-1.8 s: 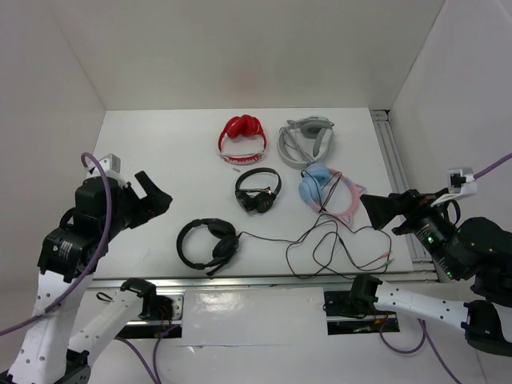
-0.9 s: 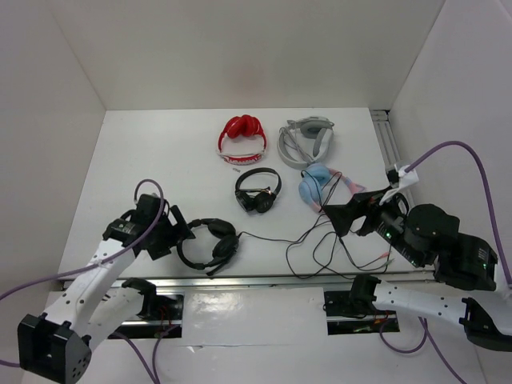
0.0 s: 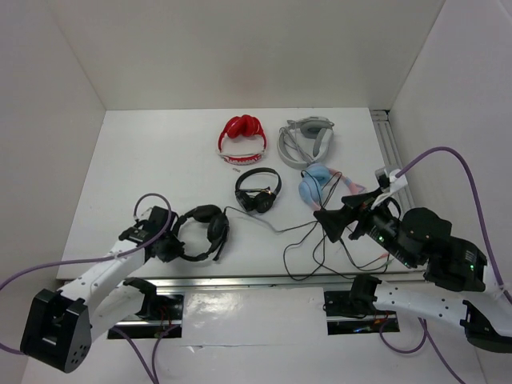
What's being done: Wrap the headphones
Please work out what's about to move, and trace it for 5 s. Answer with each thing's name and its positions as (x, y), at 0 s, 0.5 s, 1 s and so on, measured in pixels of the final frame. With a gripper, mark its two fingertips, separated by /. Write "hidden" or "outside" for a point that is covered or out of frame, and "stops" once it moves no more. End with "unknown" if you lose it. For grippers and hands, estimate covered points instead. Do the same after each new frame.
black wired headset with microphone: (202, 232) (208, 212) (211, 163) (203, 130) (203, 116) (198, 95) (192, 96) (187, 112) (188, 124) (198, 145) (211, 172)
robot's left gripper: (179, 253)/(181, 251) (186, 246)/(189, 244) (173, 167)/(176, 165) (175, 146)/(179, 144) (170, 135)/(172, 133) (170, 114)/(172, 111) (177, 124)/(179, 121) (164, 136)/(166, 132) (162, 150)/(165, 147) (177, 159)/(179, 156) (169, 185)/(172, 183)
robot's right gripper: (311, 209)/(338, 196) (300, 208)/(327, 193) (268, 188)/(295, 166) (274, 138)/(287, 133) (266, 160)/(276, 151) (259, 177)/(268, 169) (247, 168)/(247, 168) (225, 195)/(225, 195) (209, 200)/(209, 200) (192, 211)/(192, 211) (213, 180)/(213, 180)

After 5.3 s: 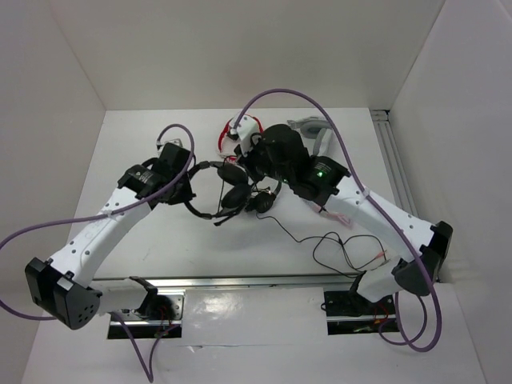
black wired headset with microphone: (220, 190) (238, 214) (239, 212) (236, 206) (220, 178) (191, 130) (169, 100) (166, 113) (191, 158) (225, 197) (237, 224)
robot's left gripper: (184, 196)/(188, 196) (207, 208)/(211, 209) (209, 206)/(212, 207) (202, 200)/(205, 201) (192, 174)/(195, 174) (157, 146)/(160, 143) (136, 123)/(139, 121) (134, 131)/(137, 129) (155, 167)/(158, 166) (186, 191)/(190, 192) (206, 211)/(210, 213)
robot's right gripper: (238, 161)/(238, 161) (255, 155)/(255, 155) (250, 158)/(250, 157) (238, 175)/(238, 174) (220, 210)/(220, 206) (211, 227)/(212, 222) (214, 244)/(214, 241) (213, 251)/(213, 251) (209, 193)/(209, 193) (248, 145)/(248, 145) (269, 140)/(269, 140)

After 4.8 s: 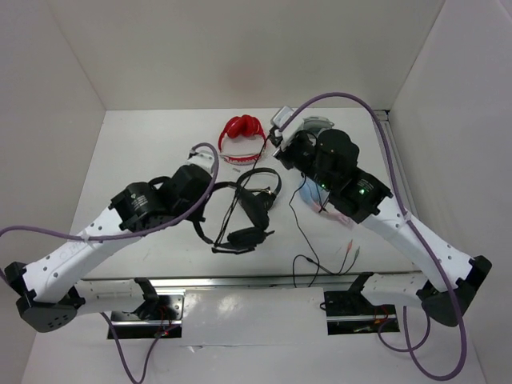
black wired headset with microphone: (233, 217) (233, 203) (224, 153) (194, 97) (187, 113) (223, 175) (233, 211) (236, 226) (217, 161) (200, 117) (201, 131)
robot's left gripper: (198, 205)/(202, 206) (196, 187)/(200, 189) (186, 154)/(190, 153) (157, 118)/(160, 115) (151, 128)/(155, 126) (186, 170)/(189, 170) (207, 213)/(211, 214) (204, 213)/(208, 214) (203, 159)/(207, 159) (151, 126)/(155, 123) (162, 149)/(165, 147)
robot's right gripper: (268, 134)/(268, 134) (264, 146)/(265, 145) (231, 197)/(231, 195) (222, 244)/(222, 242) (227, 253)/(227, 251) (240, 186)/(240, 186) (282, 160)/(282, 160) (274, 156)/(274, 156) (236, 211)/(236, 210) (227, 246)/(227, 246) (229, 257)/(229, 257)

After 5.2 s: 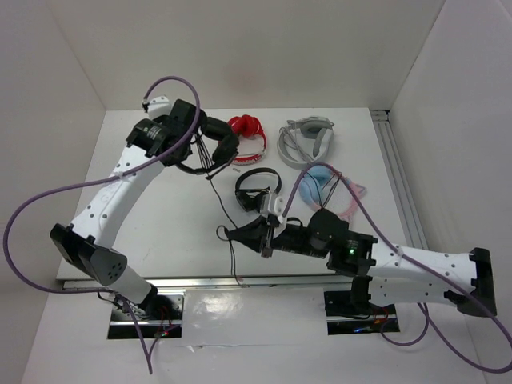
black wired headset with microphone: (206, 146) (238, 211) (245, 237) (251, 223) (246, 218) (244, 208) (238, 193) (239, 193) (241, 194) (245, 193) (250, 192)
robot's left gripper: (169, 156)/(172, 154) (210, 202)/(214, 203) (212, 223)/(215, 225) (216, 212)/(220, 214) (210, 207)/(214, 209) (214, 197)/(218, 197) (202, 188)/(206, 188) (203, 190)/(207, 189) (205, 191)/(209, 191) (209, 189)/(213, 189) (213, 188)/(217, 188)
robot's right gripper: (226, 234)/(226, 234) (250, 189)/(250, 189) (277, 178)/(277, 178) (269, 163)/(270, 163) (241, 180)/(241, 179) (227, 193)/(228, 191) (226, 195)/(228, 189) (250, 160)/(260, 155) (254, 179)/(260, 167) (259, 185)/(268, 167) (248, 178)/(261, 164)

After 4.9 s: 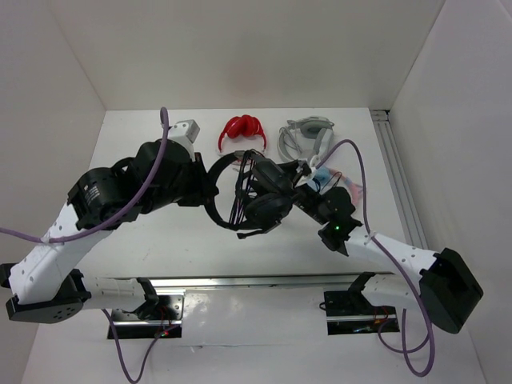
black wired headset with microphone: (250, 192) (250, 190) (249, 187) (242, 183) (239, 175) (238, 164) (236, 165) (236, 168) (224, 157) (219, 135) (219, 157)
robot's left gripper: (214, 188)/(217, 188) (213, 187)/(217, 187) (213, 186)/(217, 186) (200, 180)/(203, 179) (204, 170)/(208, 169) (204, 166)/(208, 165) (200, 169)/(203, 168) (201, 172)/(205, 171) (194, 169)/(198, 168) (179, 146)/(182, 144) (180, 168)/(184, 167)
robot's right gripper: (248, 180)/(260, 165) (246, 184)/(258, 169) (242, 187)/(254, 173) (244, 189)/(247, 186) (237, 208)/(242, 199) (234, 209)/(239, 200) (229, 200)/(236, 191) (230, 194)/(237, 188) (234, 190)/(234, 190) (230, 227)/(230, 227) (237, 246)/(237, 246)

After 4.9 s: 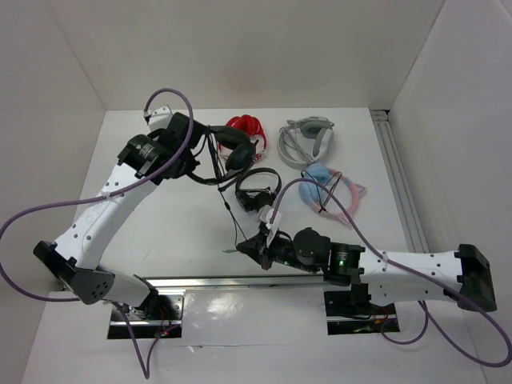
black wired headset with microphone: (221, 155) (213, 164) (205, 173) (221, 188) (252, 229) (250, 244) (244, 256) (243, 252) (250, 240) (239, 212) (215, 170)
robot's left gripper: (181, 164)/(184, 162) (177, 176)/(181, 174) (168, 186)/(171, 184) (183, 190)/(186, 189) (216, 211)/(220, 212) (225, 223)/(228, 224) (215, 235)/(219, 237) (213, 233)/(216, 235) (219, 218)/(222, 220) (205, 197)/(209, 198) (178, 165)/(182, 165)
robot's right gripper: (236, 247)/(236, 247) (219, 264)/(219, 264) (212, 245)/(212, 245) (249, 206)/(249, 206) (262, 197)/(263, 196) (275, 193)/(280, 190) (277, 190)/(308, 176) (272, 189)/(301, 173) (256, 220)/(275, 197) (258, 225)/(276, 201) (261, 220)/(280, 198)

